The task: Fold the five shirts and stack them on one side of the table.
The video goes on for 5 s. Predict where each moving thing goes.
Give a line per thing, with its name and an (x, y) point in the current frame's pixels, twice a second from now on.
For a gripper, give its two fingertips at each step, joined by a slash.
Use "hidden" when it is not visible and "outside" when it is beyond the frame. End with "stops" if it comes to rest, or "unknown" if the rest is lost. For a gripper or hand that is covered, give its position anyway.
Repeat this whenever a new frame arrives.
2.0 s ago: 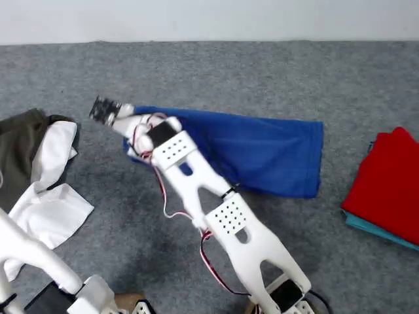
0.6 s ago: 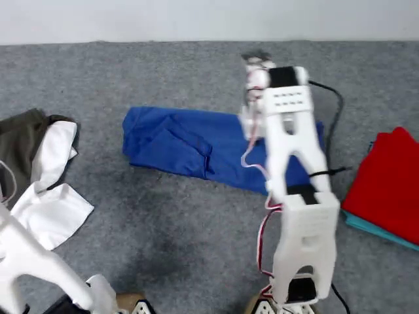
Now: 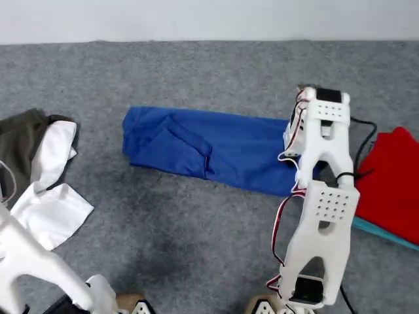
blue shirt: (227, 148) (227, 148) (199, 145) (180, 140) (173, 139) (172, 140) (171, 140) (171, 140) (170, 141) (167, 143) (165, 146)
right gripper: (292, 160)/(314, 160) (295, 162)/(302, 162) (229, 143)/(236, 141) (172, 139)/(178, 134) (150, 142)/(159, 134) (165, 145)/(178, 135) (178, 146)/(191, 137) (169, 146)/(178, 138) (159, 145)/(166, 139) (149, 149)/(155, 143) (139, 156)/(145, 150)

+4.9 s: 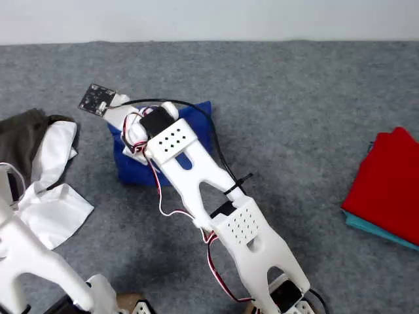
blue shirt: (164, 145) (167, 147) (167, 147) (167, 147) (167, 147) (167, 147) (168, 147) (169, 148) (171, 149) (182, 157) (209, 171)
right gripper: (140, 152)/(147, 147) (135, 168)/(142, 158) (135, 170)/(144, 158) (138, 169)/(147, 158) (179, 140)/(193, 131) (196, 170)/(213, 160) (195, 154)/(212, 145) (191, 159)/(208, 150) (187, 173)/(203, 165) (204, 172)/(212, 168) (237, 171)/(246, 167)

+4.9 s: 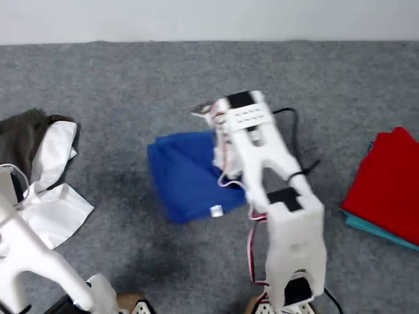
blue shirt: (204, 171) (231, 169) (258, 166) (263, 166) (263, 166) (263, 165) (259, 164) (257, 162) (256, 162) stops
left gripper: (18, 189)/(7, 188) (28, 184)/(18, 183) (38, 179)/(29, 178) (41, 179)/(32, 178) (45, 183)/(36, 181) stops
right gripper: (231, 173)/(239, 169) (260, 163)/(272, 157) (289, 152)/(305, 144) (249, 167)/(268, 157) (204, 182)/(224, 172) (203, 189)/(219, 178) (211, 181)/(219, 176) (208, 165)/(217, 159) (207, 157)/(216, 152) (197, 161)/(211, 155) (193, 164)/(210, 156)

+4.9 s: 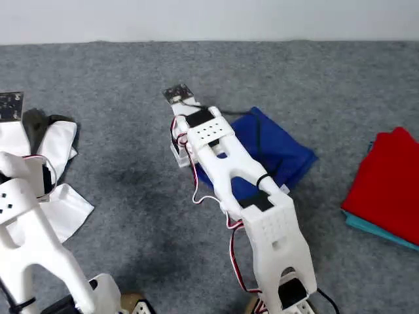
blue shirt: (253, 164) (253, 164) (253, 164) (254, 163) (255, 161) (276, 159) (324, 163) (364, 173) (393, 177) stops
right gripper: (189, 165)/(207, 156) (207, 159)/(225, 157) (224, 153)/(242, 157) (242, 151)/(259, 159) (255, 152)/(268, 159) (279, 147)/(287, 151) (328, 143)/(335, 147) (374, 156)/(380, 160) (410, 164)/(415, 170) outside outside

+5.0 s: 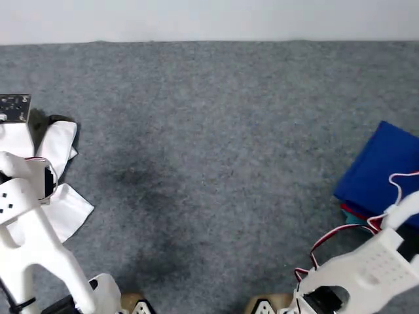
white shirt with cartoon print: (47, 201) (47, 201) (47, 201) (47, 201) (47, 201) (48, 201) (60, 188) (98, 170) (136, 171) (145, 184) (142, 203)
left gripper: (48, 184)/(39, 183) (46, 186)/(36, 185) (52, 189)/(37, 186) (71, 198)/(44, 188) (89, 214)/(53, 194) (95, 208)/(65, 192) (91, 181)/(83, 176) (124, 141)/(116, 136) (143, 123)/(133, 117) (110, 139)/(97, 135) (85, 201)/(78, 199)
right gripper: outside outside (383, 184)/(397, 189) (345, 207)/(358, 209) (337, 219)/(350, 221) (336, 222)/(347, 224) (336, 222)/(347, 224) (336, 222)/(347, 224) (329, 223)/(341, 224) (305, 221)/(317, 219) (250, 206)/(262, 198)

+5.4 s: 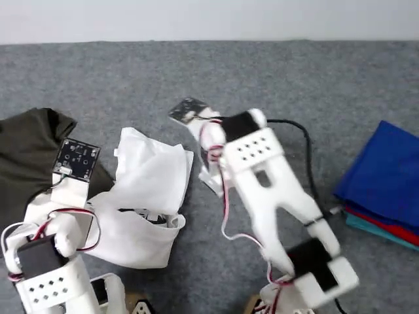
white shirt with cartoon print: (141, 204) (139, 205) (139, 205) (139, 197) (143, 176) (161, 137) (180, 164) (194, 174) (201, 179) stops
left gripper: (82, 209)/(74, 207) (79, 211)/(71, 209) (79, 211)/(71, 209) (77, 190)/(70, 188) (71, 146)/(62, 144) (60, 93)/(46, 91) (96, 135)/(85, 130) (106, 159)/(88, 151) (143, 187)/(116, 172) (165, 196)/(135, 178) (166, 195)/(143, 177)
right gripper: (211, 187)/(224, 175) (162, 204)/(176, 184) (152, 205)/(160, 195) (171, 180)/(176, 173) (216, 134)/(221, 127) (271, 91)/(278, 84) (279, 113)/(285, 106) (290, 118)/(297, 111) (295, 120)/(301, 113) stops

